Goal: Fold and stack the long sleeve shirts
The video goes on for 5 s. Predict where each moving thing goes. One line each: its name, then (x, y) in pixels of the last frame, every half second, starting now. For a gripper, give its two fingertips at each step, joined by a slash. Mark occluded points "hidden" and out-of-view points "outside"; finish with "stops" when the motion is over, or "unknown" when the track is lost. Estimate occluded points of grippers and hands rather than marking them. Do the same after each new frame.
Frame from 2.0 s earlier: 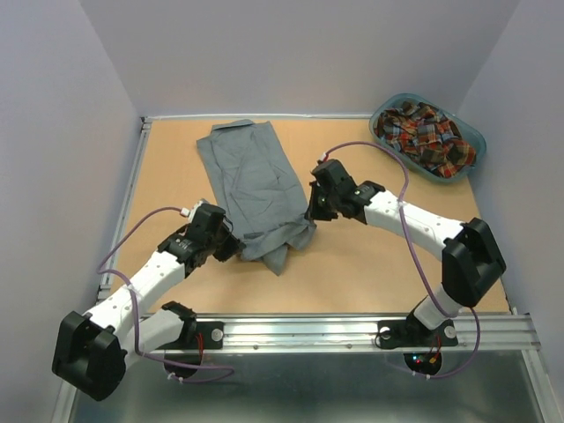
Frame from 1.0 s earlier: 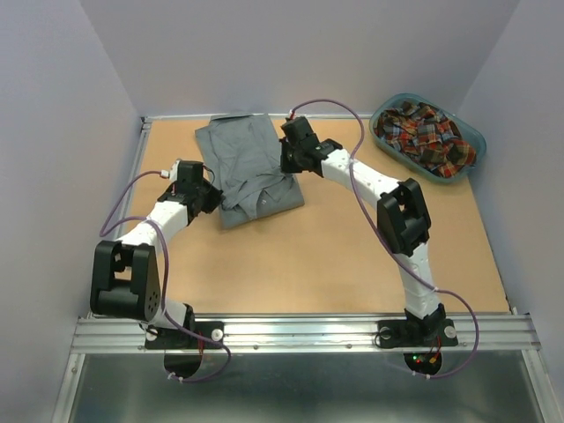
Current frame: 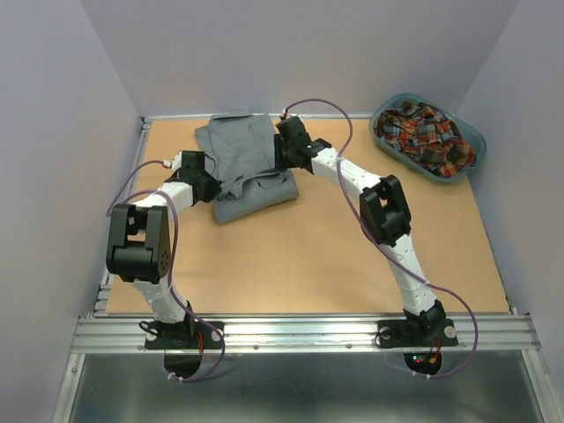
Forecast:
robot's left gripper: (219, 190)/(219, 190) (219, 188)/(219, 188) (219, 187)/(219, 187) (219, 188)/(219, 188) (218, 188)/(218, 188) (218, 188)/(218, 188) (216, 183)/(216, 183) (190, 162)/(207, 142) (195, 199)/(212, 183) (201, 192)/(214, 182) (205, 191)/(213, 185)
robot's right gripper: (278, 162)/(286, 162) (278, 155)/(295, 153) (275, 176)/(282, 174) (271, 192)/(277, 191) (261, 175)/(270, 173) (260, 165)/(274, 163) (256, 163)/(272, 160) (261, 140)/(284, 135) (274, 175)/(286, 173) (277, 176)/(288, 174) (272, 173)/(282, 171)

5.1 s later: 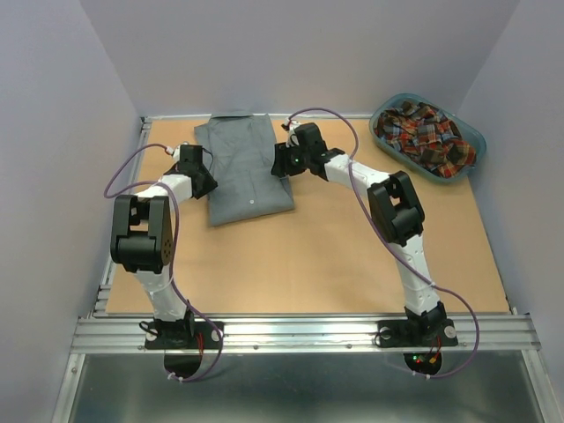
robot's left gripper: (206, 191)/(213, 187) (209, 187)/(211, 185) (208, 184)/(209, 184) (206, 181)/(207, 181) (207, 182)/(208, 182) (208, 183)/(209, 182) (199, 184)/(212, 176) (200, 159)/(214, 147) (231, 210)/(233, 208) (219, 219)/(221, 215) (214, 196)/(217, 191)
robot's right gripper: (271, 173)/(281, 170) (270, 176)/(276, 174) (274, 170)/(274, 170) (274, 167)/(280, 165) (255, 156)/(271, 153) (235, 198)/(247, 199) (245, 199)/(256, 202) (249, 183)/(261, 186) (264, 195)/(270, 197) (278, 195)/(283, 197) (284, 181)/(295, 183)

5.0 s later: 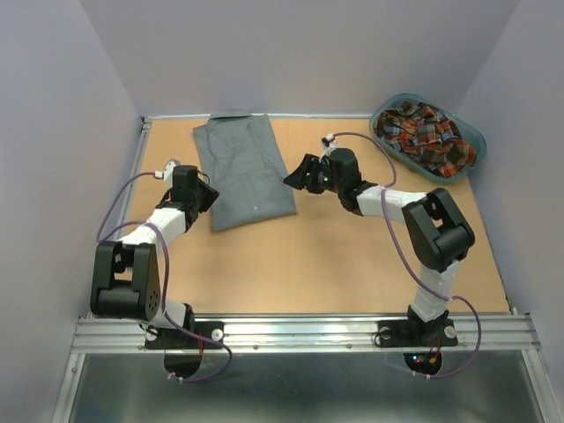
grey long sleeve shirt: (244, 171) (243, 171) (243, 171) (264, 182) (270, 192) (269, 194) (267, 204) (264, 215) stops
robot's left gripper: (214, 196)/(217, 192) (205, 205)/(212, 196) (207, 222)/(218, 210) (277, 238)/(283, 232) (277, 224)/(291, 211) (234, 184)/(243, 177) (230, 218)/(237, 209) (240, 217)/(256, 202) (261, 197)/(277, 189) (270, 199)/(278, 196) (275, 192)/(275, 192)
robot's right gripper: (283, 182)/(294, 184) (306, 205)/(320, 206) (318, 216)/(333, 216) (327, 212)/(342, 213) (330, 217)/(348, 218) (321, 225)/(332, 226) (328, 222)/(339, 223) (321, 219)/(334, 217) (293, 234)/(306, 230) (282, 243)/(294, 238) (291, 238)/(291, 238)

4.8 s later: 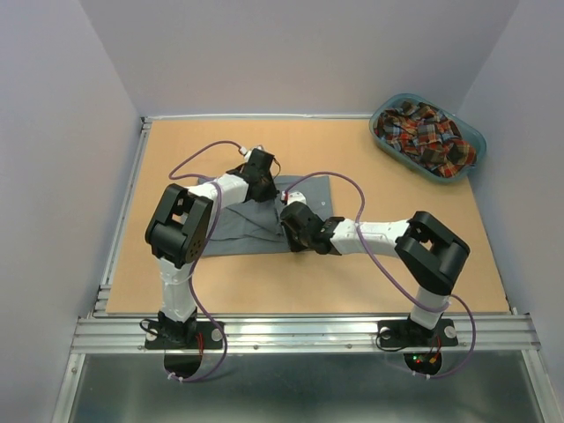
robot's left gripper: (274, 196)/(275, 196) (277, 179)/(277, 179) (255, 198)/(267, 193) (250, 203)/(257, 199) (253, 206)/(260, 202) (251, 198)/(263, 190) (272, 204)/(280, 200) (284, 245)/(287, 245) (278, 245)/(280, 244) stops
robot's right gripper: (290, 241)/(291, 241) (284, 228)/(284, 228) (283, 231)/(283, 231) (277, 230)/(277, 230) (273, 240)/(273, 240) (262, 237)/(277, 234) (298, 218)/(313, 217) (302, 234)/(311, 234) (316, 246)/(323, 248) (298, 214)/(304, 216) (311, 223)/(316, 226)

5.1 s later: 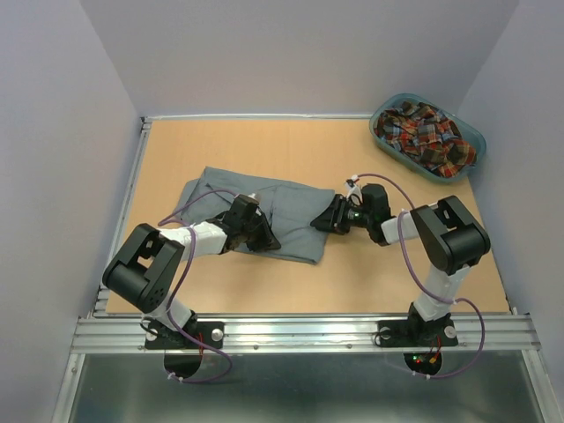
grey long sleeve shirt: (255, 215) (254, 216) (253, 216) (253, 217) (253, 217) (253, 217) (256, 218) (260, 218) (280, 207) (302, 200) (311, 196)
robot's left gripper: (277, 246)/(279, 245) (275, 248)/(278, 247) (264, 250)/(281, 244) (300, 236)/(324, 245) (300, 257)/(315, 268) (308, 265)/(308, 265) (318, 261)/(318, 261) (316, 247)/(335, 255) (215, 207)/(241, 195) (216, 226)/(232, 212) (241, 224)/(251, 214)
robot's right gripper: (311, 222)/(316, 225) (308, 203)/(313, 207) (323, 191)/(330, 197) (350, 180)/(371, 189) (357, 209)/(379, 219) (343, 229)/(360, 242) (317, 227)/(327, 241) (319, 234)/(319, 234) (339, 212)/(340, 213) (357, 191)/(357, 191) (361, 178)/(361, 178)

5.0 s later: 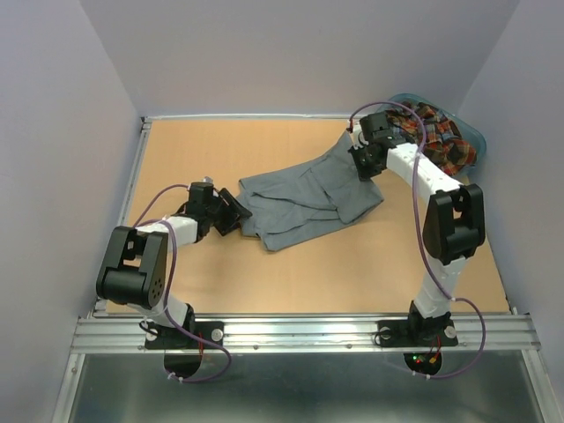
grey long sleeve shirt: (311, 196) (309, 197) (297, 212) (296, 214) (294, 215) stops
robot's left gripper: (241, 224)/(251, 214) (260, 226)/(261, 225) (270, 234)/(271, 233) (273, 238)/(274, 238) (274, 236)/(275, 236) (272, 239)/(273, 237) (256, 240)/(266, 224) (248, 190)/(258, 181) (271, 187)/(275, 185) (258, 217)/(261, 214) (253, 188)/(262, 180)
robot's right gripper: (361, 178)/(361, 178) (355, 170)/(355, 169) (322, 181)/(323, 180) (301, 206)/(302, 205) (293, 219)/(293, 218) (281, 234)/(291, 226) (272, 222)/(289, 211) (296, 222)/(302, 220) (289, 234)/(291, 233) (292, 256)/(294, 256) (300, 218)/(307, 217)

